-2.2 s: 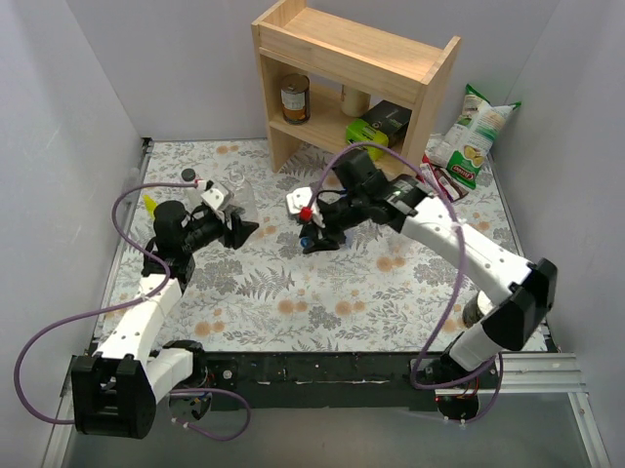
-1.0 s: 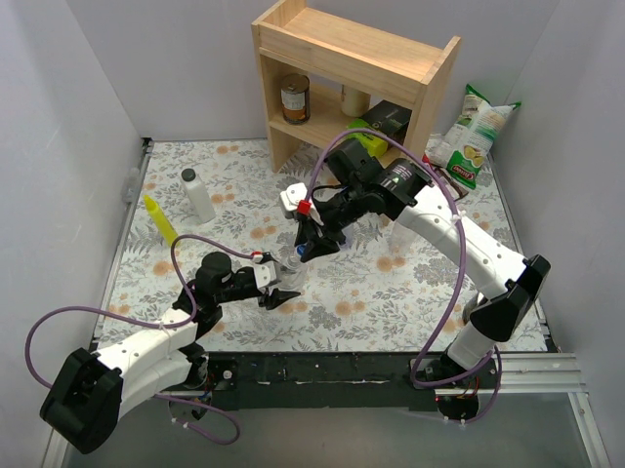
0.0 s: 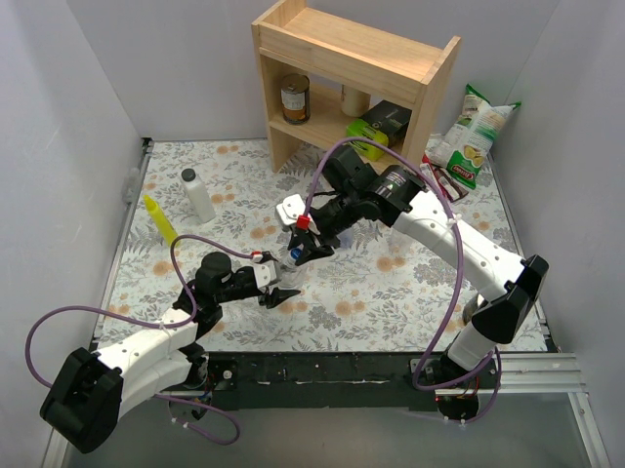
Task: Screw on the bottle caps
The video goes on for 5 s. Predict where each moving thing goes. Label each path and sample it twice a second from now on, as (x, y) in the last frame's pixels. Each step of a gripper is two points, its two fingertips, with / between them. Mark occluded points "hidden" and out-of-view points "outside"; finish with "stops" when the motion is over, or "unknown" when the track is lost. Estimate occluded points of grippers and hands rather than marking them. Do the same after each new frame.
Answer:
clear plastic bottle: (290, 272) (290, 271) (286, 261) (284, 257) (286, 259) (288, 261) (287, 259) (287, 253) (290, 256) (284, 246) (281, 239)
blue bottle cap: (296, 254) (295, 253) (286, 237) (280, 231) (284, 233) (288, 236) hidden hidden (291, 229) (285, 219) (280, 213)
robot's left gripper: (296, 271)/(301, 290) (295, 268)/(300, 287) (288, 260)/(298, 275) (287, 260)/(297, 274) (291, 267)/(299, 282) (296, 269)/(303, 285) (296, 268)/(303, 283) (292, 262)/(300, 277) (296, 264)/(302, 280) (296, 262)/(303, 277) (289, 256)/(297, 271)
robot's right gripper: (295, 263)/(289, 251) (295, 264)/(289, 252) (283, 247)/(282, 236) (281, 252)/(281, 227) (294, 259)/(291, 222) (288, 267)/(278, 231) (298, 270)/(287, 234) (315, 269)/(308, 231) (291, 262)/(282, 224) (300, 263)/(291, 226) (317, 253)/(315, 217)

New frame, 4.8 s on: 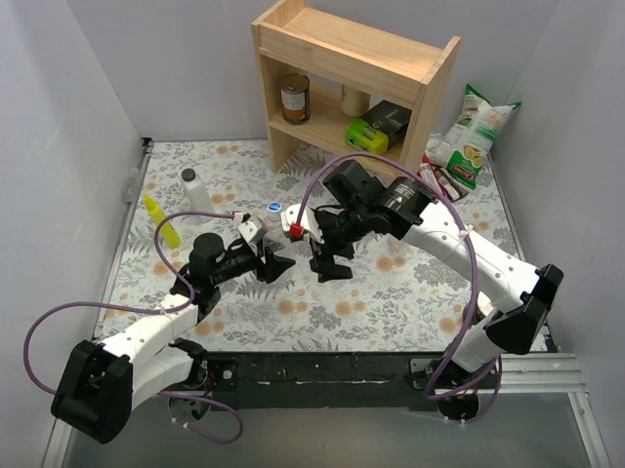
clear plastic bottle: (276, 234) (287, 246) (290, 250) (290, 250) (290, 248) (291, 248) (291, 248) (292, 246) (285, 236) (292, 250) (295, 254)
blue bottle cap: (274, 208) (289, 221) (294, 224) (295, 224) (295, 223) (295, 223) (296, 222) (297, 221) (287, 210) (299, 228) (307, 235)
robot's left gripper: (285, 247)/(295, 260) (292, 261)/(299, 277) (293, 259)/(299, 275) (293, 258)/(299, 274) (291, 256)/(299, 271) (287, 251)/(295, 266) (293, 257)/(299, 273) (294, 256)/(300, 272) (283, 242)/(293, 255) (289, 258)/(294, 275) (293, 258)/(297, 276)
robot's right gripper: (319, 279)/(311, 244) (298, 242)/(292, 201) (297, 258)/(287, 220) (298, 259)/(288, 222) (298, 253)/(291, 217) (312, 262)/(308, 230) (298, 253)/(293, 215) (298, 254)/(292, 219) (307, 259)/(304, 226) (315, 245)/(308, 213) (309, 250)/(301, 226)

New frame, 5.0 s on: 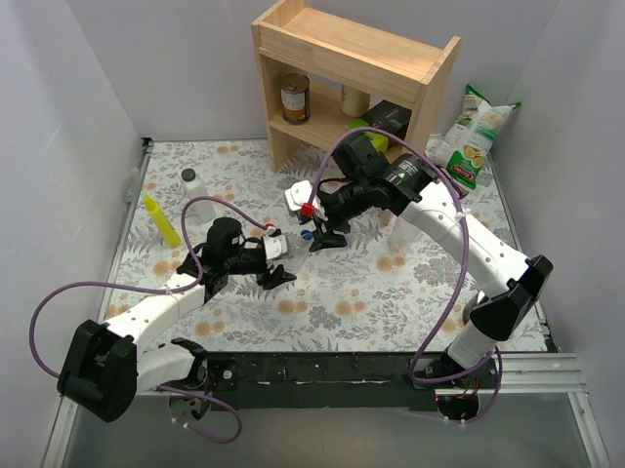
clear plastic bottle: (295, 254) (297, 248) (296, 249) (297, 256) (299, 261) (299, 261) (292, 246) (290, 241) (298, 253) (297, 251) (299, 247)
blue bottle cap: (307, 235) hidden (303, 228) (307, 235) (311, 242) (310, 242) (299, 224) (293, 215) (300, 226) (299, 225) (298, 220)
robot's left gripper: (293, 258)/(297, 276) (293, 257)/(297, 274) (284, 246)/(294, 261) (297, 268)/(300, 286) (300, 266)/(302, 284) (300, 267)/(302, 285) (288, 244)/(300, 258) (295, 255)/(302, 271) (299, 261)/(305, 278) (300, 260)/(305, 277) (290, 245)/(305, 271)
robot's right gripper: (309, 250)/(301, 225) (303, 240)/(301, 229) (299, 222)/(303, 208) (321, 247)/(312, 222) (315, 256)/(306, 239) (310, 251)/(304, 239) (299, 223)/(302, 213) (312, 222)/(309, 197) (302, 235)/(296, 214) (298, 230)/(295, 219) (294, 223)/(294, 213)

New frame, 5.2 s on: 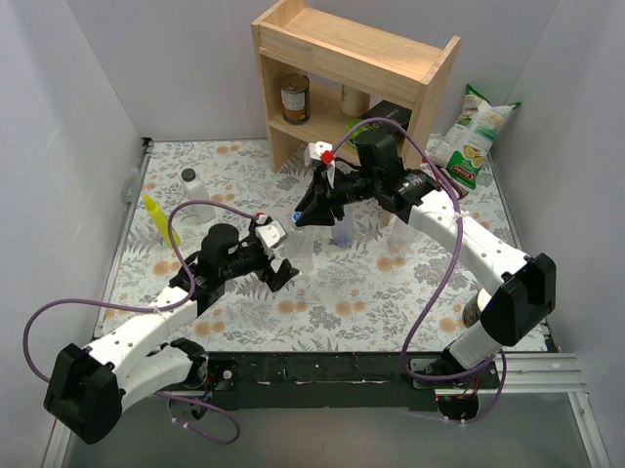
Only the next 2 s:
robot's left gripper: (280, 241)/(299, 271) (260, 255)/(279, 284) (259, 260)/(277, 289) (259, 261)/(277, 290) (248, 242)/(274, 263)
robot's right gripper: (296, 221)/(295, 211) (297, 220)/(297, 211) (299, 230)/(299, 221) (300, 236)/(299, 216) (310, 217)/(321, 187)

